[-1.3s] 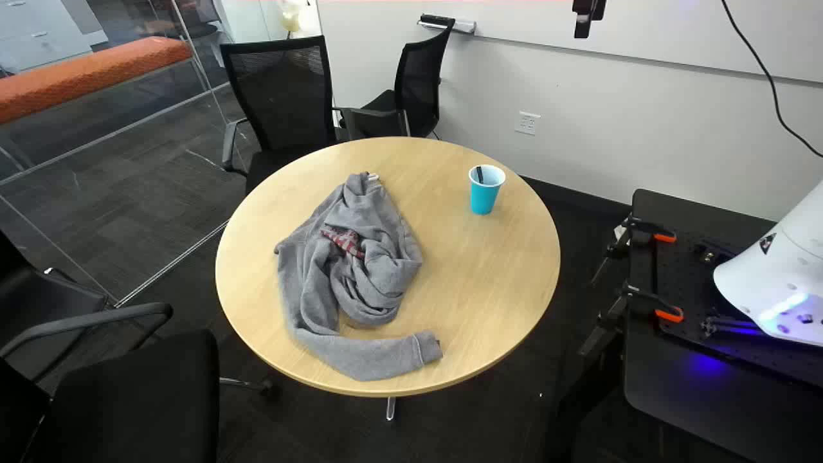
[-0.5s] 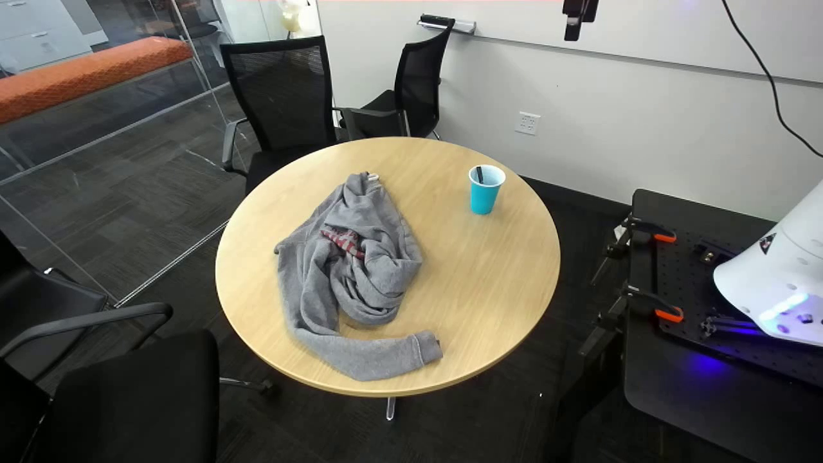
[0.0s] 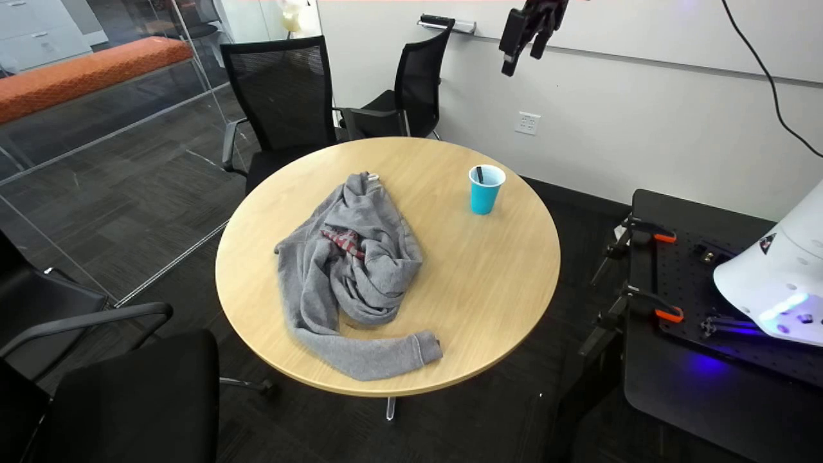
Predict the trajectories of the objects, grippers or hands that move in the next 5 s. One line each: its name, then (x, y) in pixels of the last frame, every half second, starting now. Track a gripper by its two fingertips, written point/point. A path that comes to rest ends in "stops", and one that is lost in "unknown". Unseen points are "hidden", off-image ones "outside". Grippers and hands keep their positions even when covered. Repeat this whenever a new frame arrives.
gripper: (533, 56)/(508, 72) (511, 92)/(483, 104) (508, 100)/(482, 115) (498, 122)/(475, 136) (496, 130)/(473, 145) (502, 143)/(481, 160) (507, 151)/(487, 167) (502, 151)/(483, 165) (494, 169)/(480, 179) (491, 178)/(480, 185) (484, 175)/(472, 181)

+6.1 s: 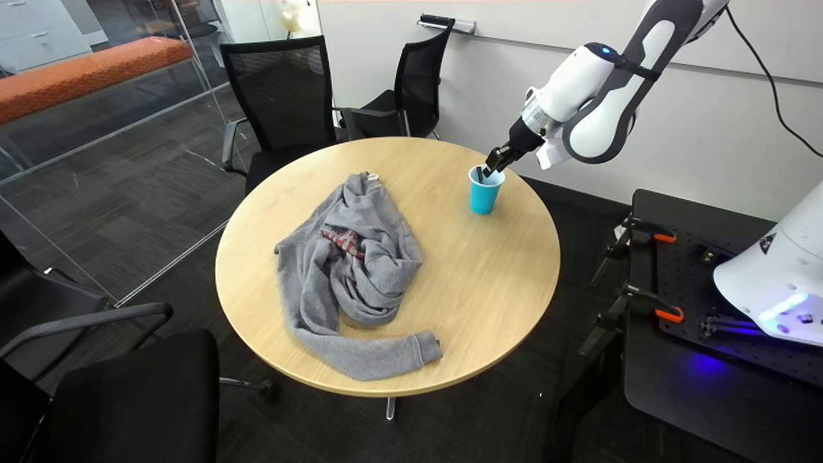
black pen: (484, 186) (484, 186) (484, 186) (483, 186) (482, 187) (482, 188) (484, 187) (486, 180) (493, 162) (490, 129) (478, 125)
gripper: (497, 168)/(486, 173) (497, 168)/(486, 173) (495, 168)/(484, 173) (488, 168)/(477, 174) (484, 173)/(473, 178) (483, 174)/(477, 177) (481, 175)/(478, 176) (485, 169)/(482, 171) (498, 153)/(495, 155) (495, 103)/(492, 105) (481, 100)/(478, 102)

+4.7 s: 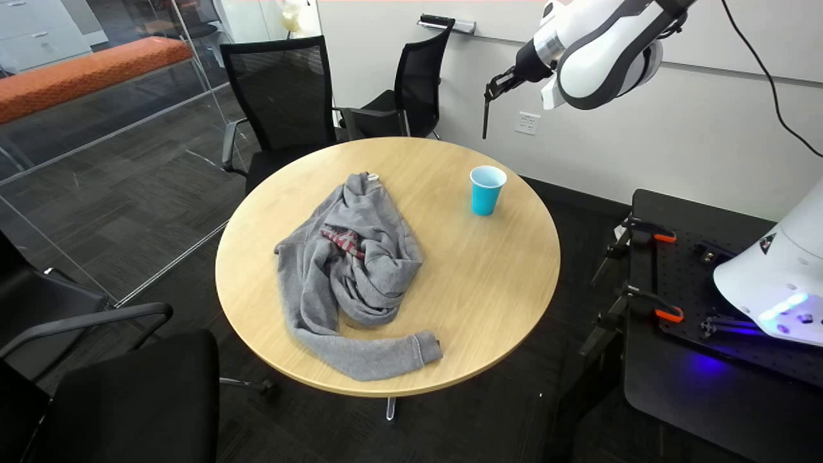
black pen: (486, 114) (474, 130) (474, 160) (475, 191) (474, 200) (473, 217) (470, 236) (461, 245) (457, 260) (456, 271) (454, 279)
gripper: (491, 94)/(488, 95) (477, 111)/(474, 113) (470, 145)/(468, 148) (467, 176)/(467, 180) (465, 189)/(465, 193) (464, 204)/(465, 208) (462, 230)/(465, 235) (451, 241)/(455, 245) (447, 258)/(450, 261) (447, 268)/(450, 272) (442, 269)/(454, 281)

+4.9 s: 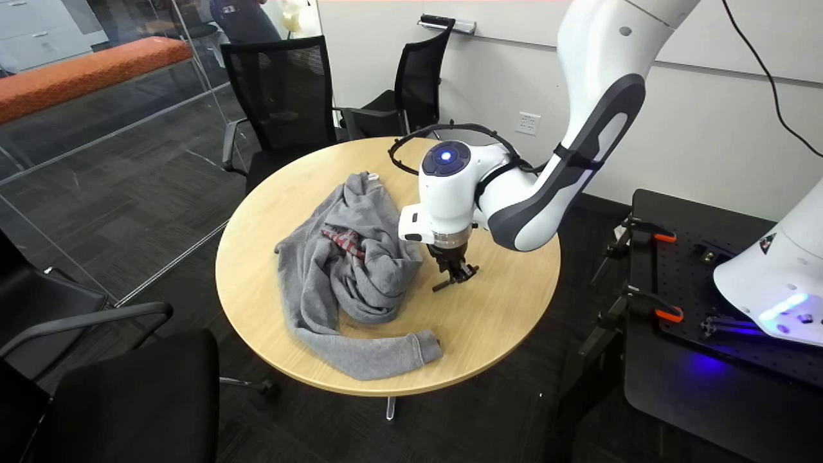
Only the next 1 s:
gripper: (443, 270)/(453, 279) (431, 259)/(455, 283) (426, 226)/(452, 257)

